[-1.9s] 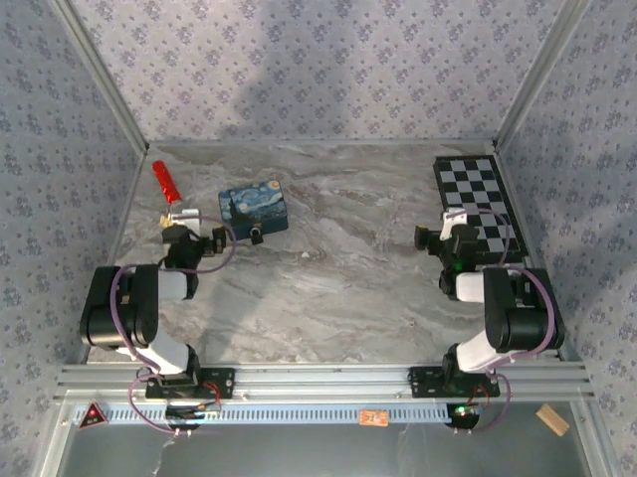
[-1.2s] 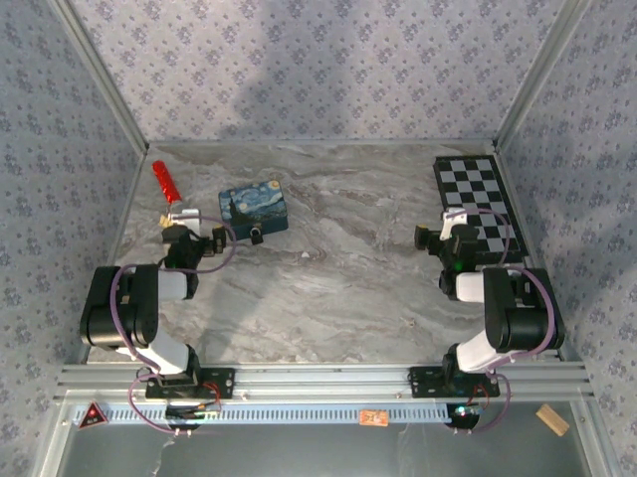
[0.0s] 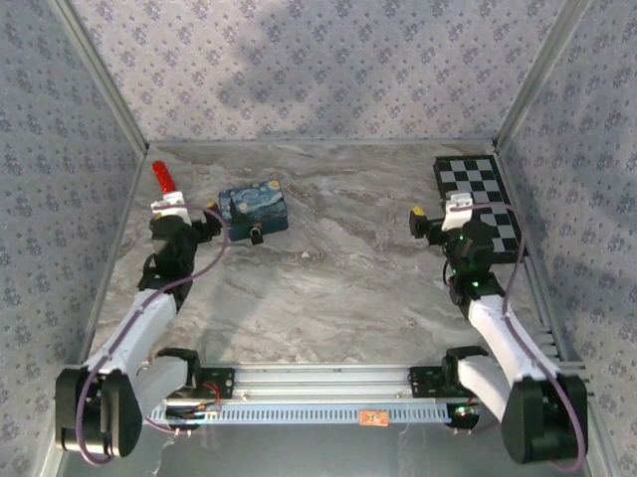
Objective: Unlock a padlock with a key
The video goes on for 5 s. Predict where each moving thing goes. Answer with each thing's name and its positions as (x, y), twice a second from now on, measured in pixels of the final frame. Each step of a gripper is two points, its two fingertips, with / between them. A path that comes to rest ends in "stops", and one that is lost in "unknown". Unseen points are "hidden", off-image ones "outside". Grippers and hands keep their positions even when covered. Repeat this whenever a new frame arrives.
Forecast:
small silver keys on ring: (410, 322) (410, 322) (410, 322) (410, 322) (410, 322) (410, 322) hidden hidden hidden (335, 224) (324, 223)
robot's left gripper: (171, 212)/(208, 203) (181, 247)/(209, 228) (232, 258)/(262, 250) (231, 262)/(261, 254) (232, 263)/(262, 254) (234, 263)/(264, 254) (234, 262)/(264, 254) (238, 261)/(267, 252) (279, 237)/(306, 244) (312, 228)/(323, 241) (321, 231)/(326, 242)
robot's right gripper: (419, 209)/(457, 204) (438, 226)/(472, 236) (391, 277)/(424, 278) (401, 309)/(427, 314) (412, 317)/(424, 321) (412, 318)/(419, 320) (413, 319)/(416, 320) (406, 303)/(407, 303) (369, 239)/(370, 239) (341, 219)/(342, 219) (331, 219)/(331, 219)

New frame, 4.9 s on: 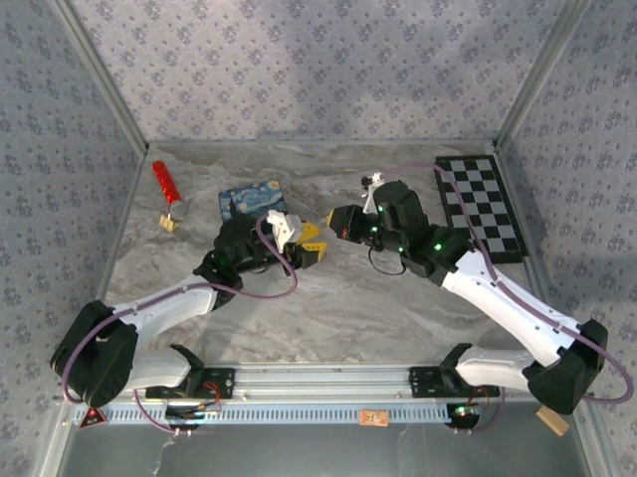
small silver keys on ring: (325, 224) (320, 223) (317, 224) (319, 226) (322, 235) (325, 255) (328, 268) (329, 268) (329, 268) hidden hidden
robot's left gripper: (321, 230)/(327, 243) (322, 231)/(326, 241) (319, 228)/(322, 234) (319, 229)/(319, 229) (318, 224)/(318, 224) (321, 245)/(321, 245) (317, 273)/(317, 273) stops
robot's right gripper: (332, 219)/(333, 220) (327, 219)/(327, 219) (324, 220)/(325, 221) (324, 220)/(325, 220) (332, 220)/(346, 220) (345, 278)/(354, 247) (345, 285)/(344, 259) (334, 278)/(334, 261) (330, 279)/(330, 263) (327, 275)/(327, 266) (329, 270)/(329, 267)

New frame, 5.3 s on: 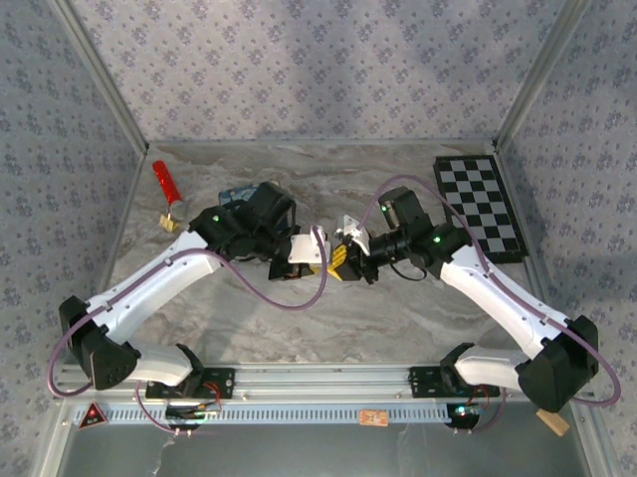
blue Starry Night box: (254, 209) (254, 209) (254, 209) (254, 209) (254, 209) (254, 209) (255, 207) (256, 205) (258, 203) (260, 203) (268, 207)
small silver keys on ring: hidden hidden (353, 251) (362, 255) (362, 259) (361, 263) (360, 264) (359, 264) (358, 264) (357, 264) (348, 268)
robot's left gripper: (315, 267)/(315, 267) (315, 267)/(315, 268) (295, 212)/(308, 242) (227, 219)/(254, 221) (232, 242)/(252, 238) (242, 240)/(259, 236) (248, 232)/(261, 228) (260, 228)/(273, 225) (266, 225)/(275, 222) (269, 226)/(274, 224) (275, 225)/(277, 225)
robot's right gripper: (330, 272)/(330, 268) (329, 271)/(329, 270) (359, 252)/(359, 252) (369, 262)/(370, 262) (368, 266)/(368, 266) (366, 266)/(367, 266) (365, 267)/(366, 266) (364, 267)/(364, 267) (363, 267)/(363, 267) (361, 267)/(362, 267) (354, 272)/(355, 272)

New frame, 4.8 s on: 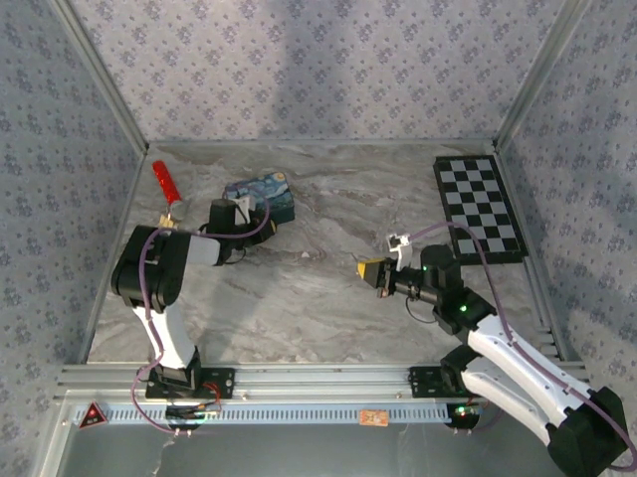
blue Starry Night box: (261, 203) (278, 213) (286, 217) (292, 220) (294, 222) (294, 220) stops
small black padlock: hidden (282, 230) (288, 232) (292, 234) (294, 235) (293, 230) (293, 226) stops
small silver keys on ring: (356, 264) (334, 274) (315, 264) (303, 257) (301, 256) (301, 252) (301, 246) (303, 241) stops
robot's left gripper: (273, 225)/(275, 224) (283, 232)/(285, 231) (289, 236)/(290, 236) (293, 239)/(294, 238) (293, 240)/(294, 239) (293, 236)/(295, 236) (294, 234)/(295, 233) stops
robot's right gripper: (361, 267)/(361, 267) (339, 279)/(339, 279) (317, 270)/(317, 270) (308, 258)/(309, 259) (306, 260)/(306, 261) (305, 253)/(305, 253) (304, 250)/(305, 250) (308, 245)/(308, 245) stops

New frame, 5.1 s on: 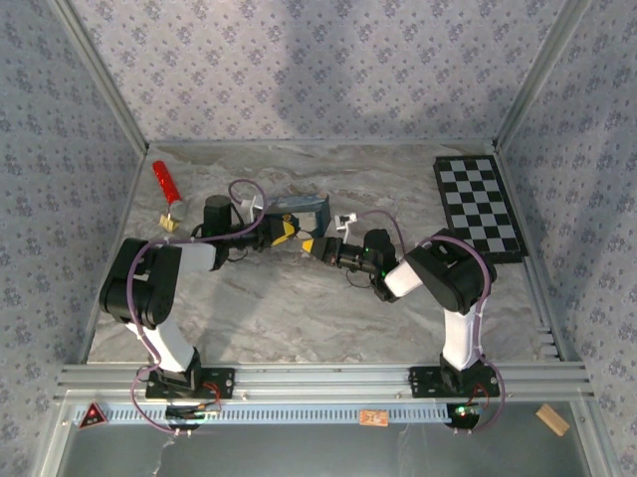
small silver keys on ring: (302, 238) (302, 236) (301, 236) (301, 236) (302, 237) (303, 237) (303, 237) (307, 239) (306, 245) (306, 251) (305, 257)
robot's right gripper: (305, 245)/(305, 245) (306, 242)/(306, 242) (304, 243)/(304, 243) (306, 243)/(306, 243) (307, 244)/(307, 244) (309, 244)/(309, 244) (306, 243)/(306, 243) (315, 242)/(315, 242) (313, 242)/(313, 242) (306, 248)/(306, 248) (323, 244)/(324, 244)

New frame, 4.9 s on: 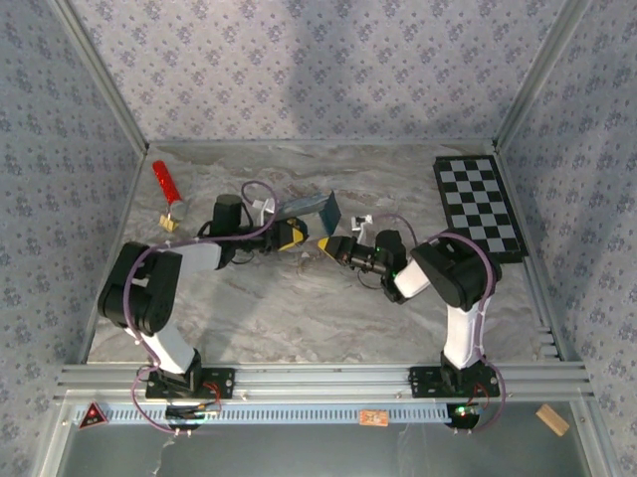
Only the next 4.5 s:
blue Starry Night box: (307, 217) (298, 221) (289, 225) (284, 224) (282, 216) (281, 210) stops
small black padlock: (301, 229) (292, 235) (282, 242) (275, 245) (277, 238) hidden hidden hidden hidden hidden
robot's left gripper: (302, 236)/(303, 236) (291, 242)/(292, 242) (282, 248)/(284, 248) (276, 252)/(277, 252) (276, 240)/(277, 240) (267, 242)/(280, 240) (288, 249)/(302, 255) (293, 254)/(302, 260) (297, 258)/(305, 264) (301, 260)/(304, 263)
robot's right gripper: (321, 243)/(321, 243) (326, 254)/(329, 256) (343, 246)/(352, 248) (347, 259)/(360, 259) (328, 270)/(342, 268) (315, 267)/(328, 264) (348, 263)/(363, 261) (353, 267)/(368, 266) stops

